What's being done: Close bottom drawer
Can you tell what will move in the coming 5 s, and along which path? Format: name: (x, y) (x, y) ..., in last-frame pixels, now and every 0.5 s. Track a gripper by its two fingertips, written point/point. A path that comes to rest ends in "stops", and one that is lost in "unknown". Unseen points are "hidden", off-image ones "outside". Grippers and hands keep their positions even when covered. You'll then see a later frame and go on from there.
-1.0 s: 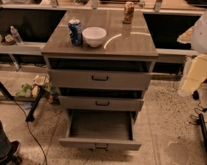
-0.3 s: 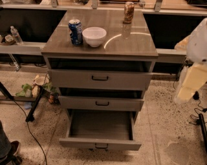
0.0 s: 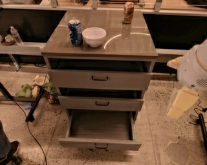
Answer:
robot gripper with yellow fingers: (168, 64)/(170, 118) (155, 86)/(156, 137) (150, 92)/(150, 141) (136, 107)/(135, 150) (131, 112)/(129, 153) (130, 115)/(127, 155) (128, 126)/(125, 161) (127, 128)/(124, 161) (128, 131)/(124, 162) (129, 133)/(125, 163) (130, 134)/(125, 164)

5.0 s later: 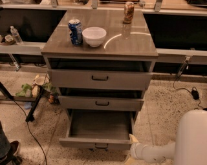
grey bottom drawer with black handle: (101, 130) (101, 130) (101, 130) (101, 130) (101, 129) (101, 126) (102, 119) (102, 115) (102, 112) stops
robot gripper with yellow fingers: (130, 134)/(125, 164) (128, 141)/(124, 157) (126, 146)/(123, 153) (123, 148)/(123, 151) (121, 146)/(120, 148) (120, 141)/(119, 144) (119, 133)/(118, 135) (119, 127)/(118, 129) (119, 123)/(118, 125) (120, 124)/(119, 126) (122, 128)/(121, 131)

